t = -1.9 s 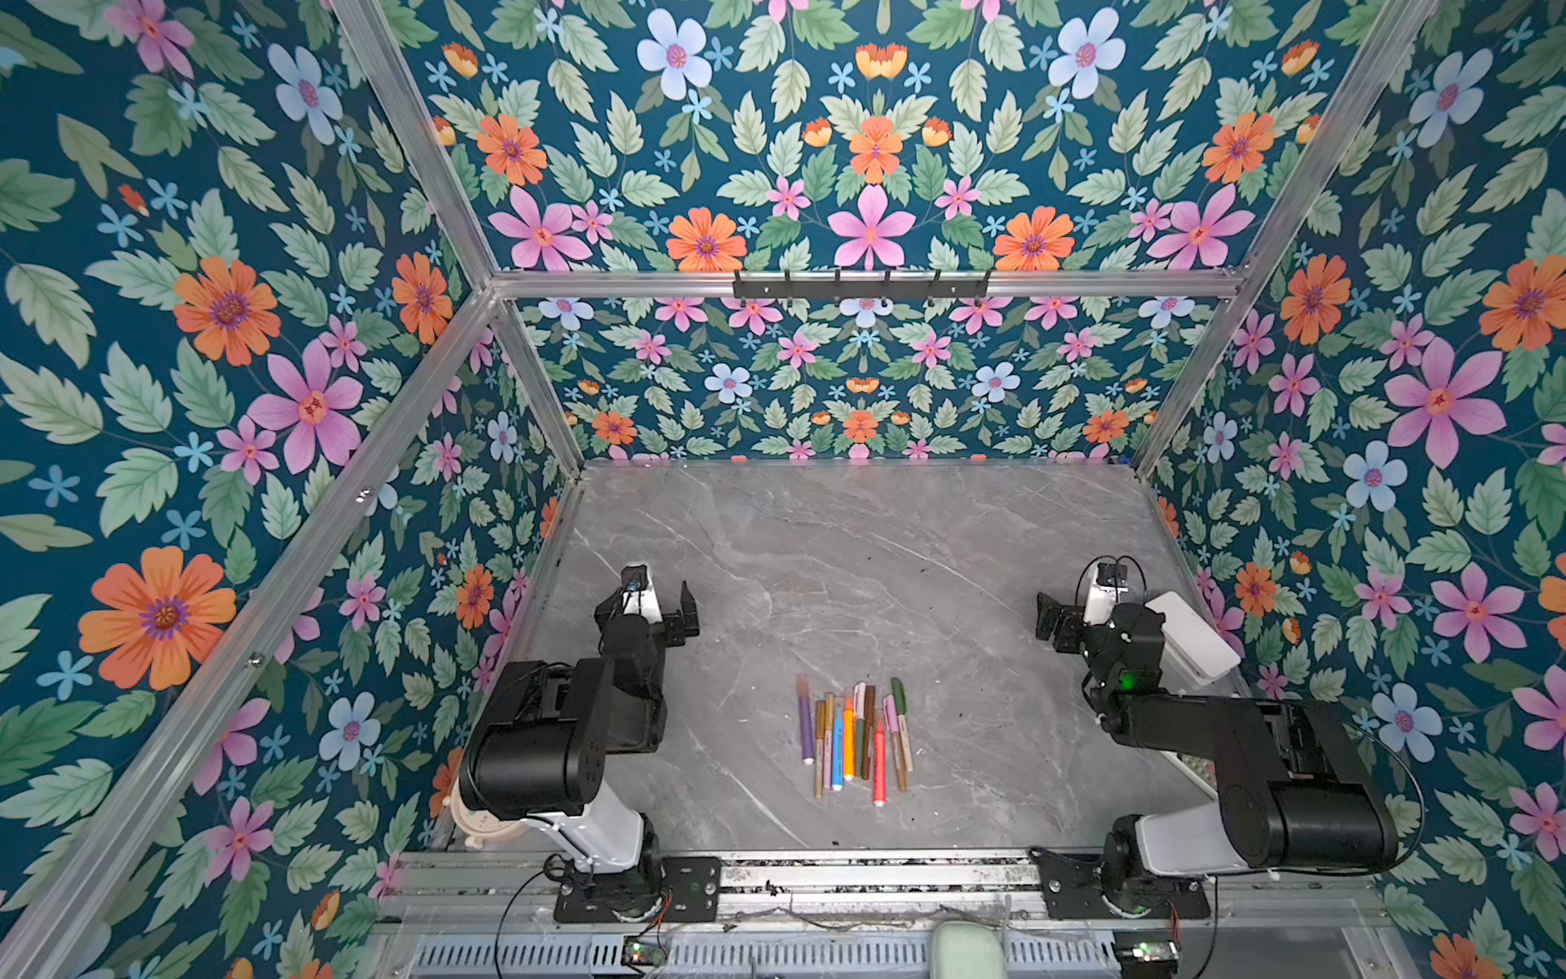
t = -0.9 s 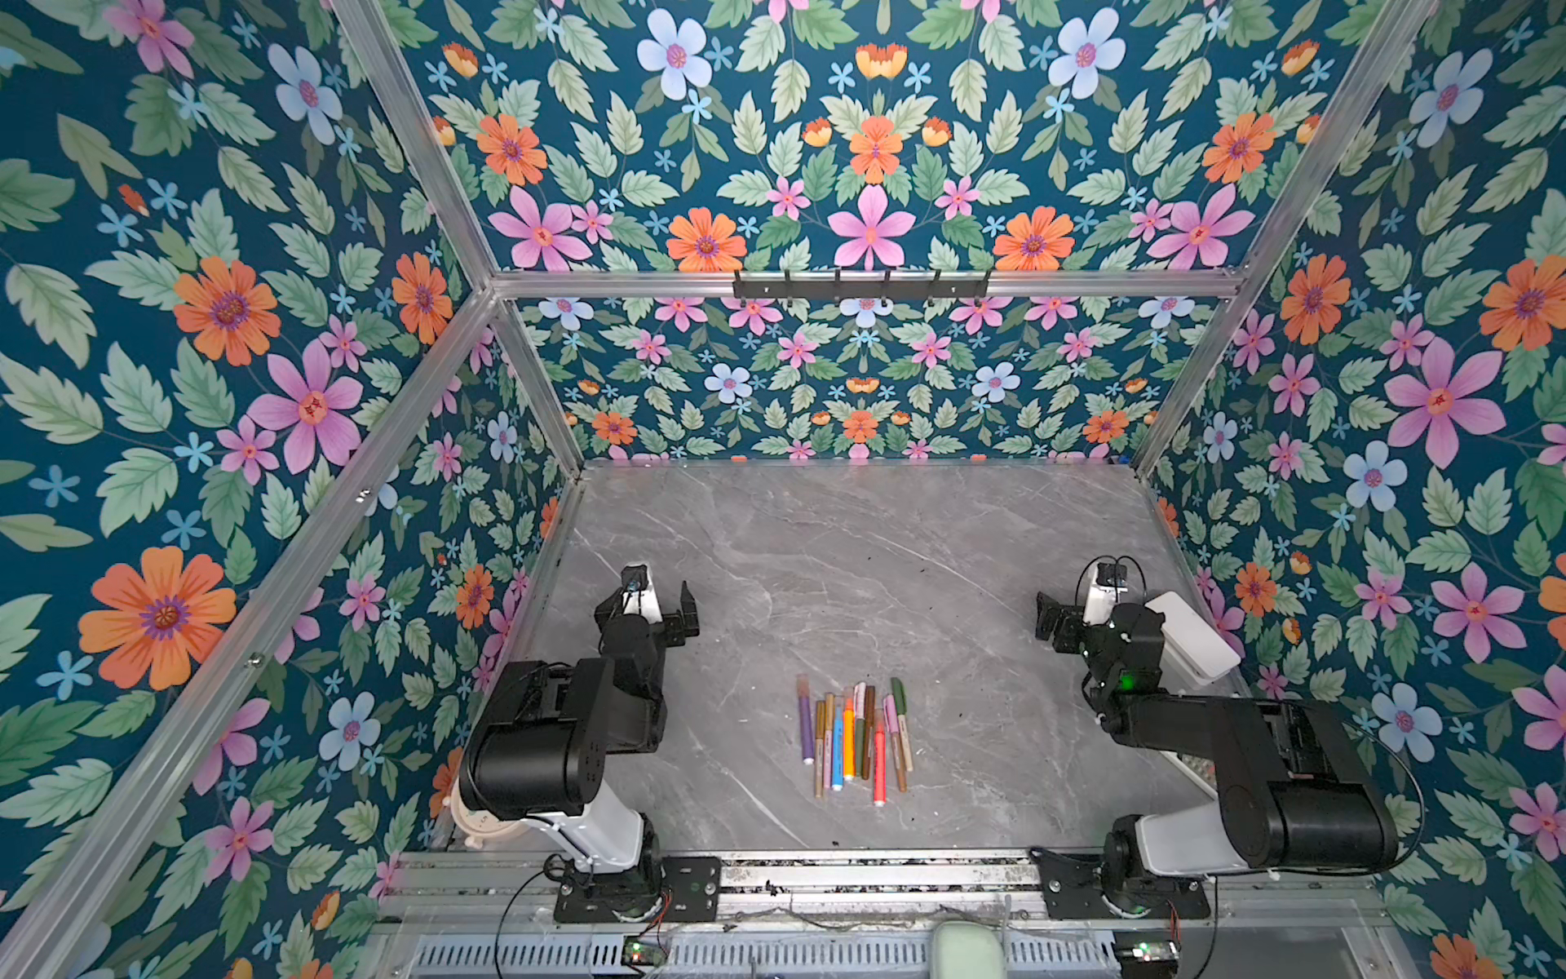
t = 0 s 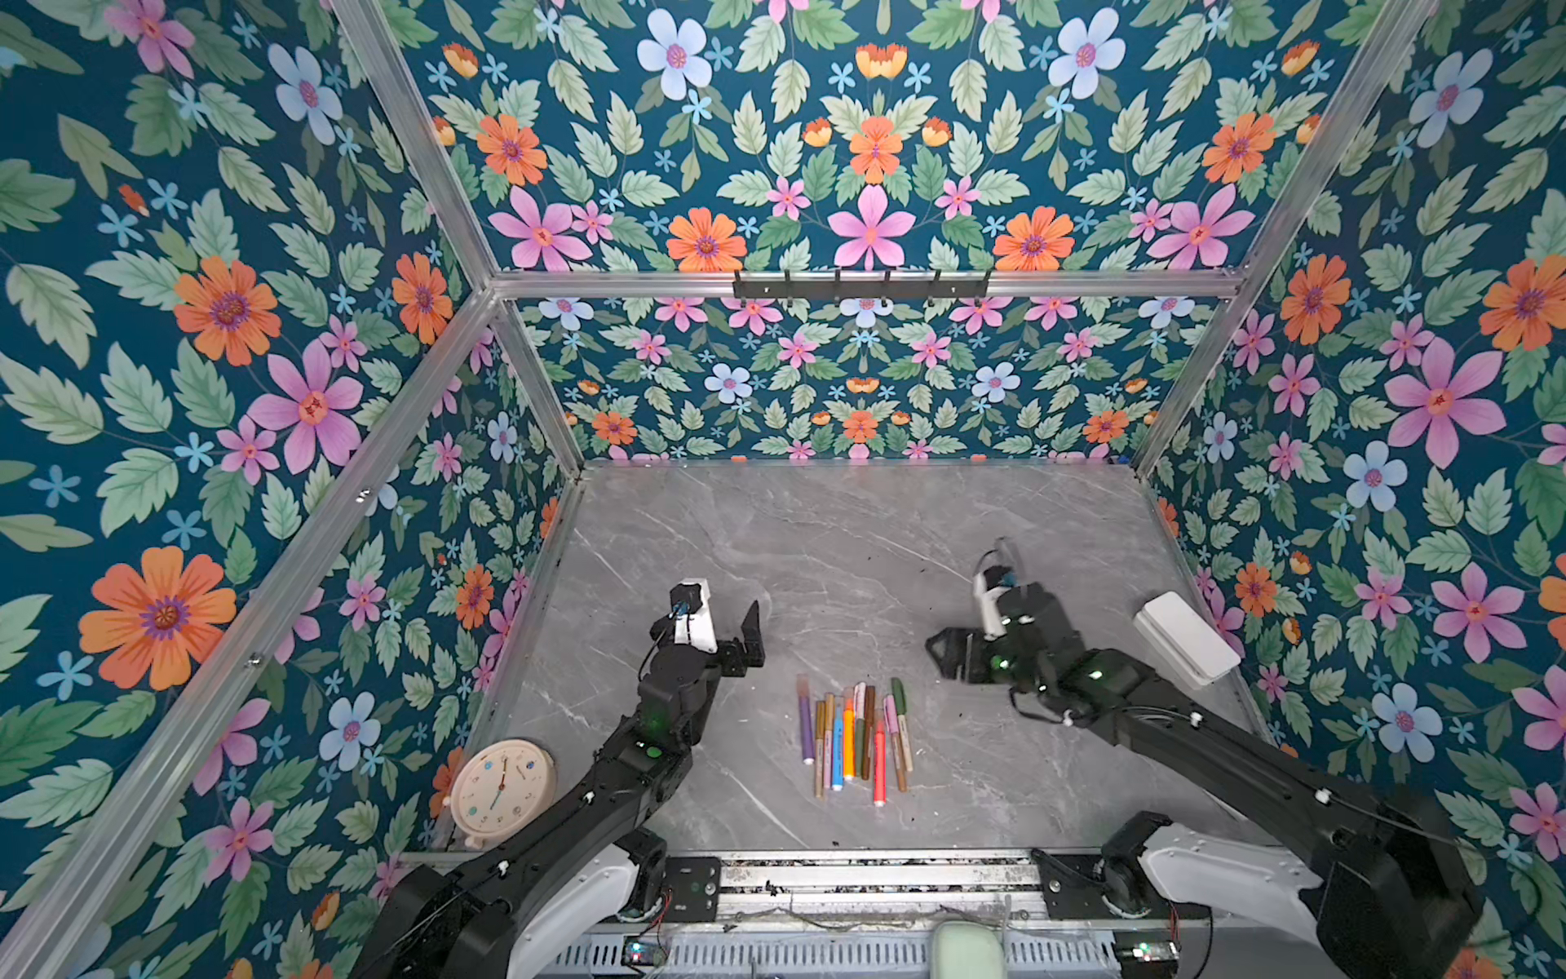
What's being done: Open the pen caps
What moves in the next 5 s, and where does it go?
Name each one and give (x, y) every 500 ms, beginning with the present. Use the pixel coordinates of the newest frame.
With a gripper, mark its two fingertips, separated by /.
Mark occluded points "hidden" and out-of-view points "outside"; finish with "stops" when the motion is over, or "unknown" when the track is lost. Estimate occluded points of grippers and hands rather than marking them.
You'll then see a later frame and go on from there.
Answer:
pale green pen body: (903, 729) hidden hidden hidden hidden hidden hidden (918, 720) hidden hidden (932, 663)
green pen cap: (898, 695) hidden hidden hidden hidden hidden hidden (896, 695) hidden hidden (923, 636)
robot's left gripper: (691, 604)/(753, 605) (677, 608)/(739, 600) (676, 608)/(738, 599) (687, 606)/(748, 600) (689, 608)/(750, 603) (691, 609)/(751, 603) (692, 608)/(753, 603) (693, 609)/(754, 604) (694, 608)/(754, 604) (709, 610)/(764, 605) (782, 594)/(834, 604)
robot's right gripper: (928, 646)/(971, 648) (921, 752)/(946, 745) (897, 751)/(922, 745) (901, 747)/(924, 742) (909, 746)/(936, 740) (922, 750)/(945, 744) (919, 745)/(948, 738) (932, 744)/(959, 739) (926, 745)/(938, 742) (950, 728)/(954, 727) (936, 696)/(940, 695)

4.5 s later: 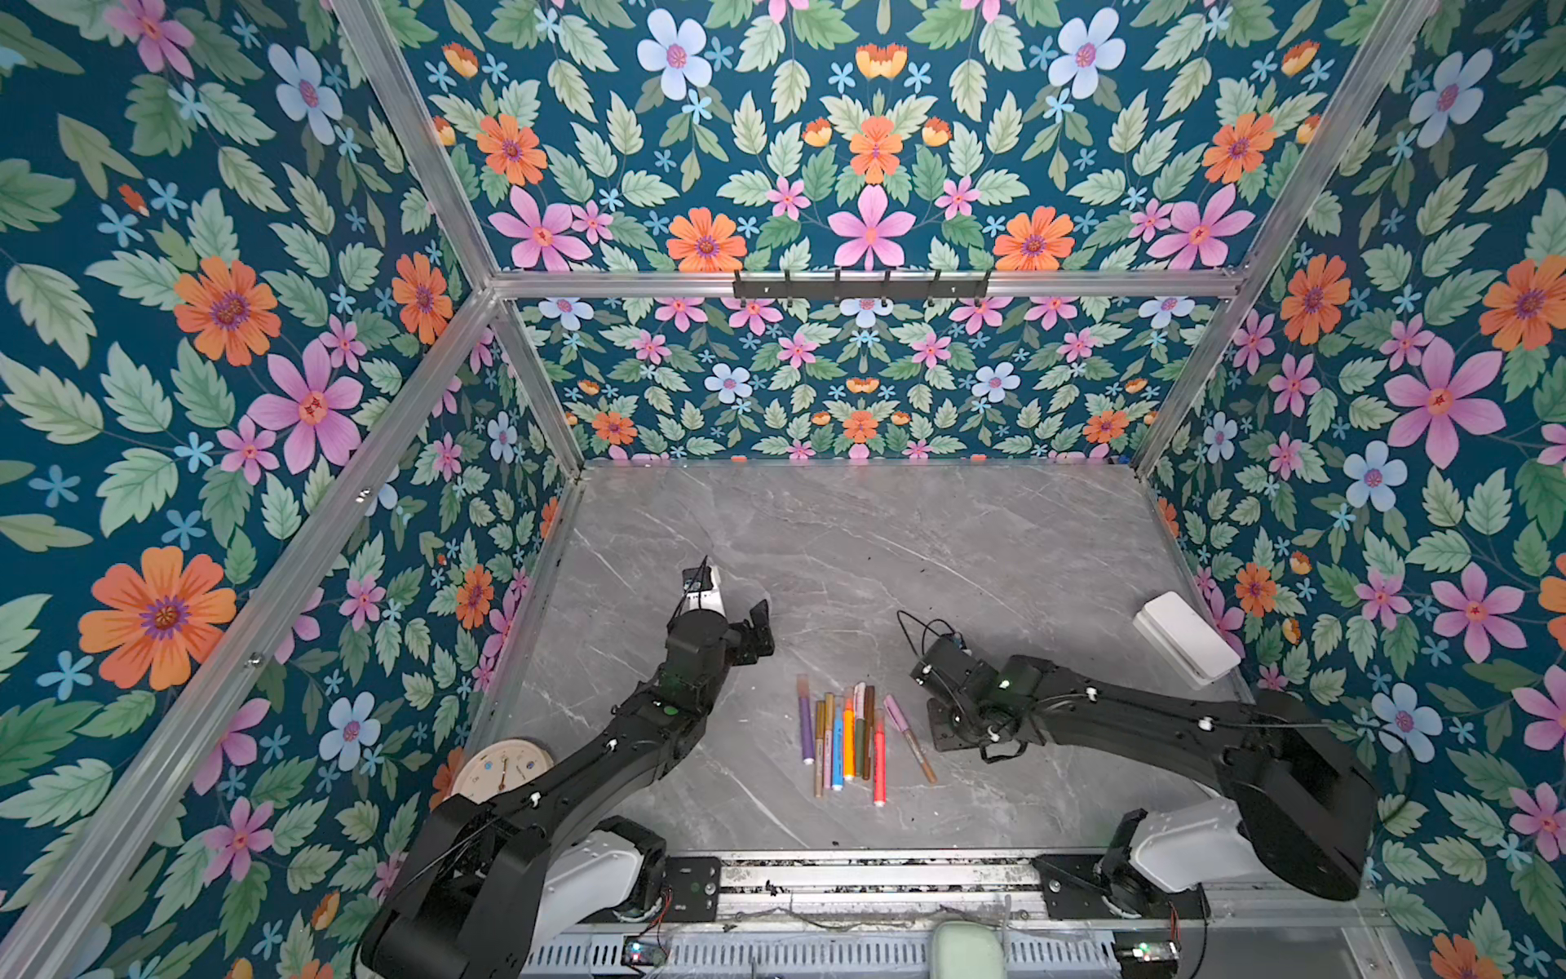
pale green pen body: hidden (932, 663) (913, 658) (902, 664) (895, 674) (893, 677) (895, 679) (898, 681) (900, 683) (904, 677) (908, 670)
green pen cap: hidden (923, 636) (903, 624) (895, 632) (887, 640) (886, 643) (888, 645) (890, 647) (893, 648) (898, 643) (903, 635)
robot's left gripper: (708, 610)/(764, 605) (782, 594)/(833, 604) (799, 574)/(854, 582) (809, 591)/(857, 598) (853, 618)/(879, 621) (866, 631)/(886, 631) (874, 630)/(894, 630) (883, 631)/(902, 631) (891, 638)/(907, 637) (905, 637)/(910, 637) (911, 637)/(915, 637)
robot's right gripper: (950, 728)/(954, 727) (936, 696)/(940, 695) (915, 682)/(919, 681) (907, 691)/(910, 690) (893, 697)/(895, 696) (888, 703)/(892, 701) (904, 695)/(908, 693) (900, 698)/(904, 697) (902, 702)/(906, 701) (908, 706)/(912, 705) (905, 709)/(927, 702)

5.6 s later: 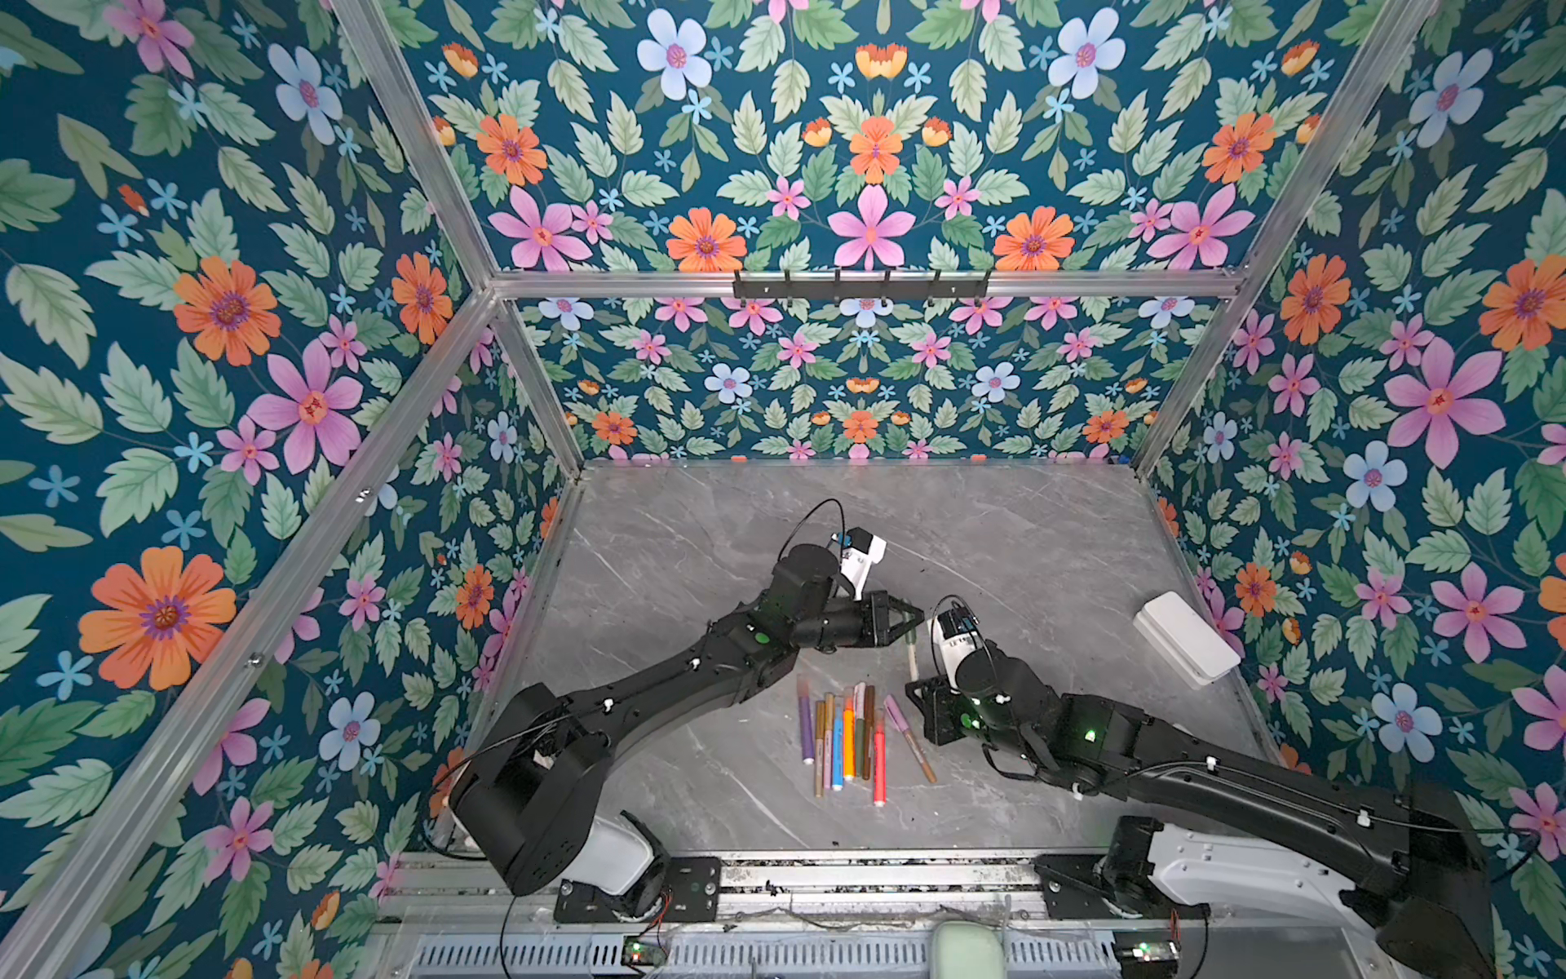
pale green pen body: (913, 661) (892, 591) (886, 567) (885, 594) (883, 651) hidden hidden hidden hidden hidden (996, 600)
green pen cap: (910, 627) (881, 560) (870, 536) (873, 563) (846, 539) hidden hidden hidden (800, 600) stops
robot's left gripper: (916, 610)/(920, 610) (903, 577)/(907, 575) (876, 504)/(879, 502) (885, 566)/(888, 564) (833, 502)/(837, 500) (828, 530)/(832, 528) (805, 590)/(811, 590) (793, 592)/(814, 594) (774, 589)/(802, 592) (740, 571)/(797, 573) (727, 572)/(785, 570)
robot's right gripper: (909, 694)/(913, 693) (917, 666)/(922, 665) (922, 690)/(931, 689) (881, 634)/(912, 625) (864, 711)/(868, 708) (938, 668)/(943, 668) (979, 681)/(985, 681) (981, 679)/(988, 679) (988, 640)/(994, 641) (988, 616)/(994, 616) (979, 607)/(1005, 609)

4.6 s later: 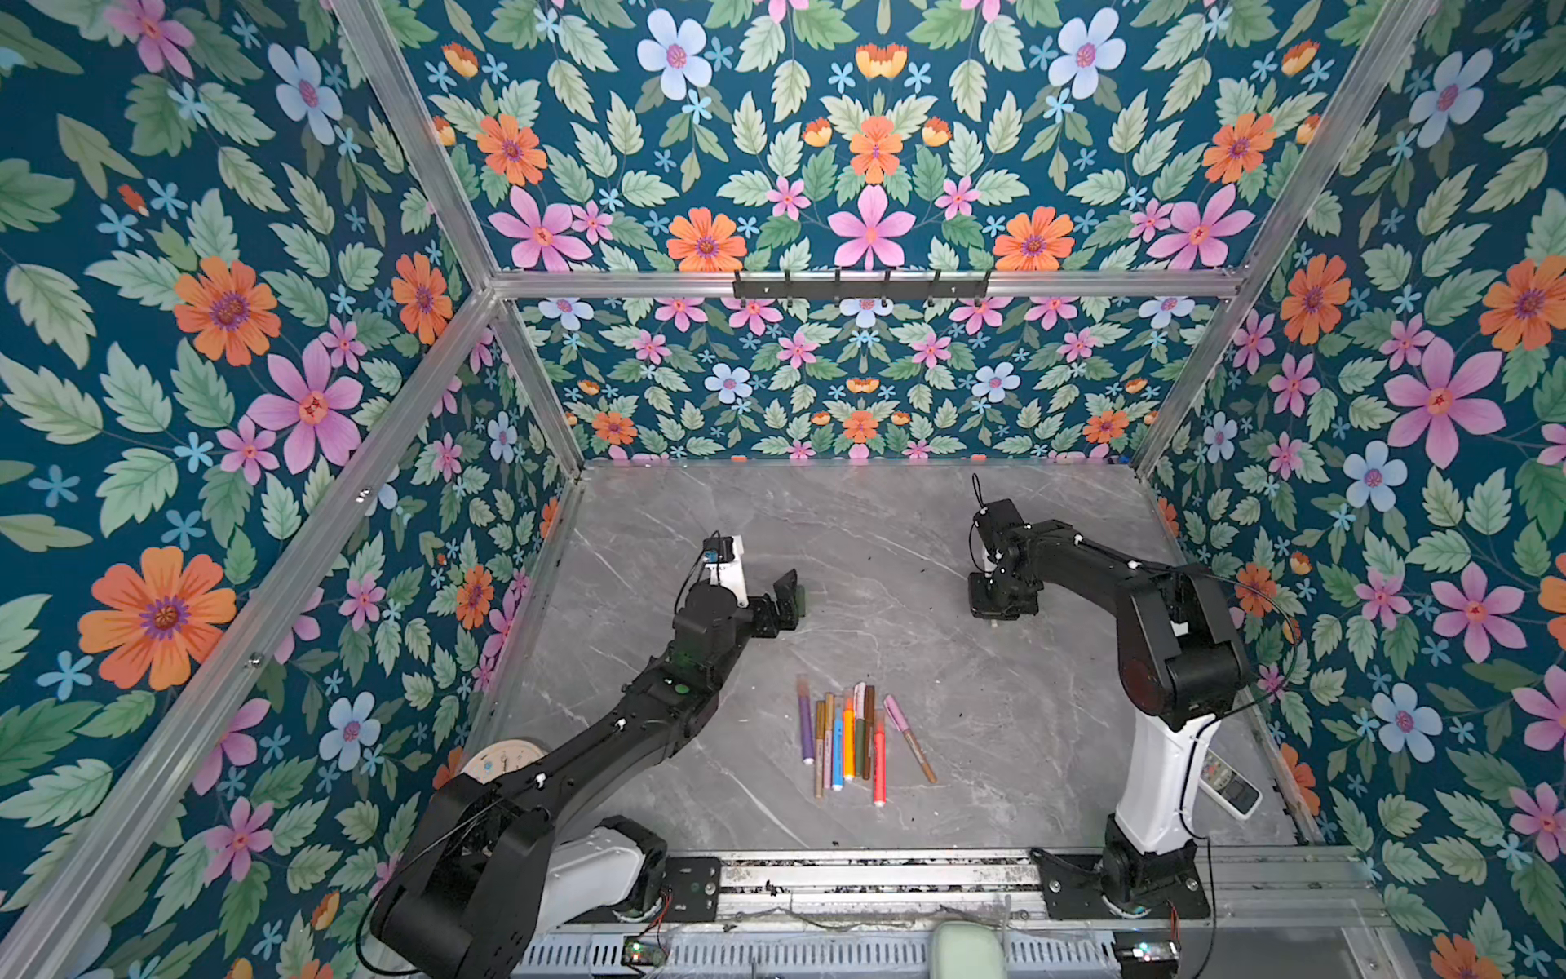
tan pen body: (915, 746) (915, 746) (915, 746) (915, 746) hidden hidden (910, 710) (901, 714) (897, 713) (901, 704) (900, 719)
pink pen cap: (896, 712) (896, 712) (896, 712) (896, 712) hidden hidden (896, 676) (887, 680) (884, 679) (890, 668) (865, 612)
robot's left gripper: (735, 574)/(792, 573) (729, 572)/(786, 570) (728, 573)/(785, 570) (718, 576)/(775, 570) (741, 576)/(798, 573) (777, 638)/(829, 636) (854, 671)/(885, 668) (874, 676)/(897, 673) (893, 672)/(898, 671) (901, 670)/(904, 669) (884, 638)/(887, 637)
robot's right gripper: (988, 614)/(993, 615) (978, 607)/(1006, 609) (986, 610)/(1023, 613) (930, 736)/(965, 726) (915, 760)/(945, 750) (933, 753)/(937, 752) (918, 725)/(922, 725) (896, 726)/(899, 726) (898, 730)/(902, 729) (890, 724)/(906, 720) (882, 700)/(887, 699)

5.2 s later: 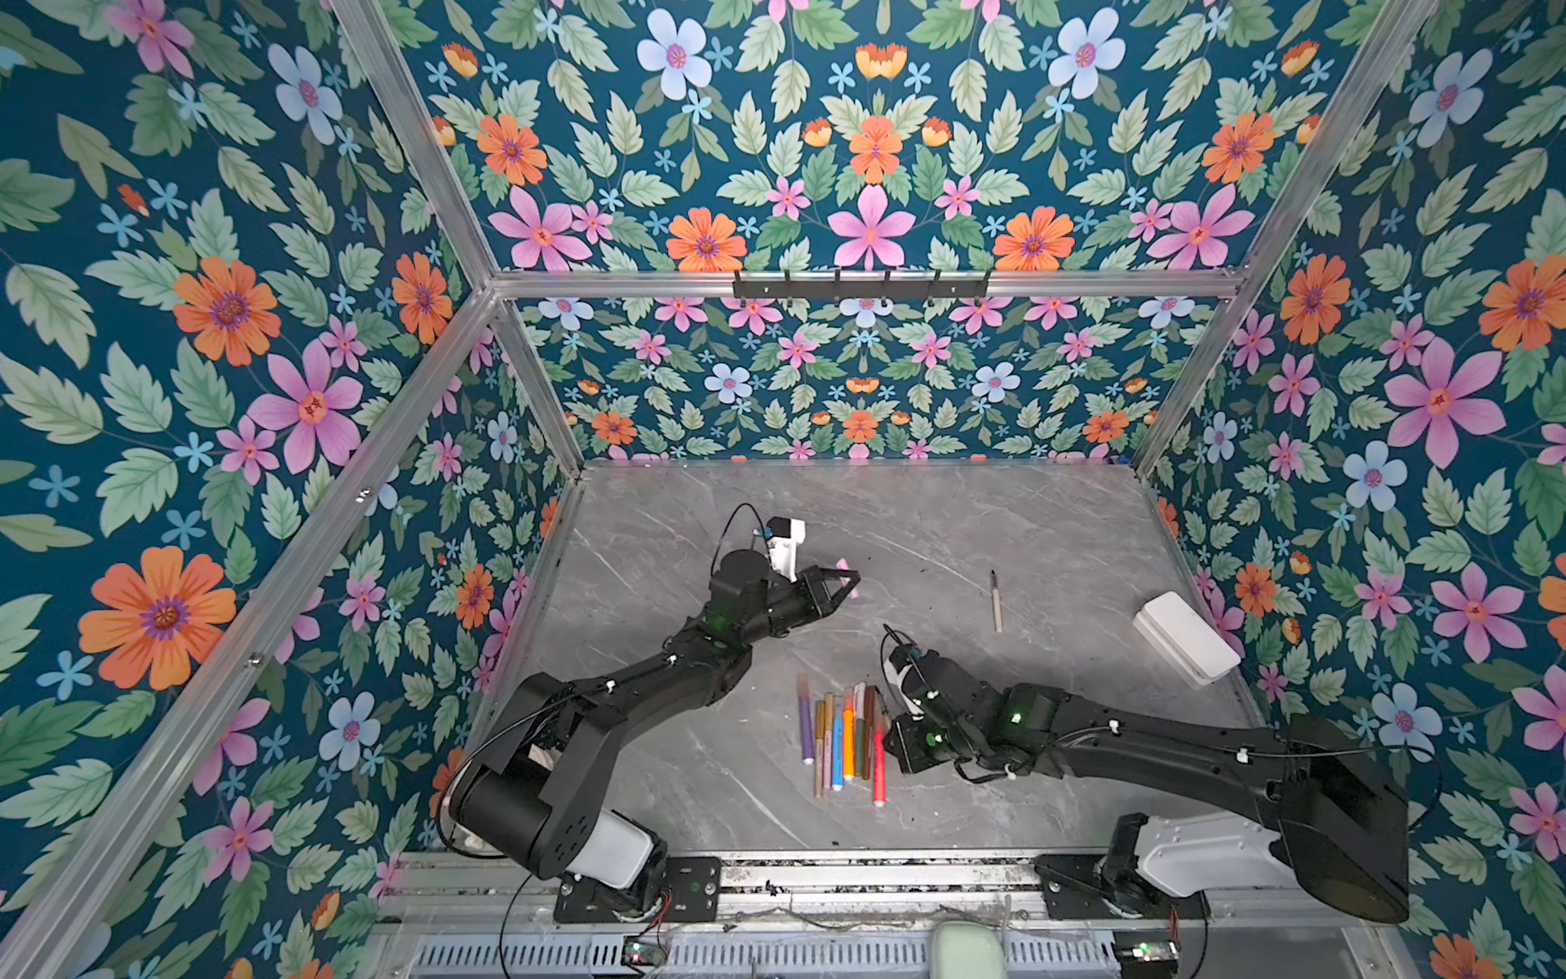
tan pen body: (898, 732) (905, 725) (922, 722) (926, 718) (920, 707) (991, 644) (1033, 618) (1021, 612) (999, 607) stops
pink pen cap: (847, 578) (806, 579) hidden hidden hidden (790, 602) stops
robot's left gripper: (853, 577)/(857, 576) (833, 589)/(837, 588) (777, 601)/(782, 601) (782, 604)/(787, 603) (779, 601)/(800, 598) (771, 608)/(789, 604) (772, 598)/(782, 596) stops
robot's right gripper: (886, 744)/(891, 742) (890, 739)/(895, 737) (916, 740)/(922, 738) (919, 736)/(925, 735) (911, 731)/(916, 730) (975, 650)/(980, 652) (1028, 626)/(1032, 630) (1010, 613)/(1014, 615) (1000, 605)/(1016, 616) (1000, 605)/(1016, 616) (922, 675)/(944, 674)

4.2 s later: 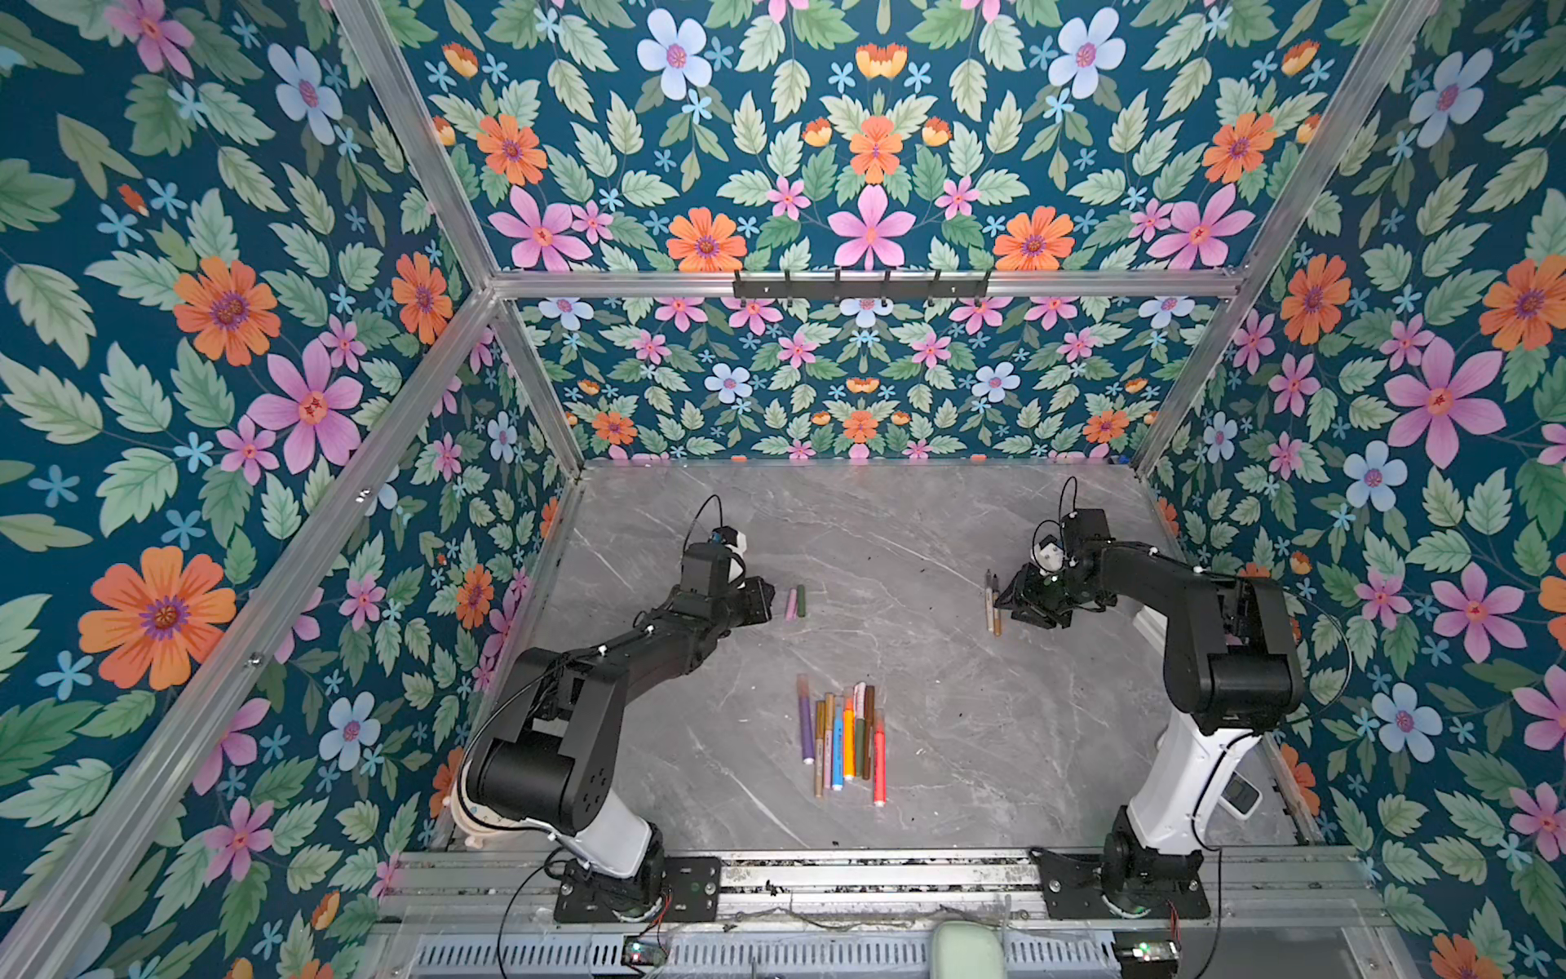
purple marker: (805, 720) (805, 720) (805, 720) (805, 720) (801, 722) (800, 722) (769, 728) (702, 751) (641, 777) hidden hidden
dark brown pen: (866, 732) hidden hidden hidden hidden hidden hidden hidden (918, 690) stops
robot's left gripper: (764, 592)/(774, 590) (765, 593)/(775, 591) (761, 591)/(771, 589) (762, 600)/(772, 598) (766, 597)/(776, 595) (766, 596)/(776, 595) (766, 596)/(776, 594) (766, 597)/(777, 596) (673, 686)/(720, 645) (609, 751)/(659, 699) (564, 780)/(611, 724)
robot's right gripper: (1000, 605)/(1016, 616) (996, 613)/(1014, 622) (878, 726)/(901, 720) (853, 749)/(871, 744) (859, 757)/(873, 754) (860, 763)/(873, 760) (865, 763)/(871, 762) (874, 749)/(880, 748) (917, 716)/(922, 715) stops

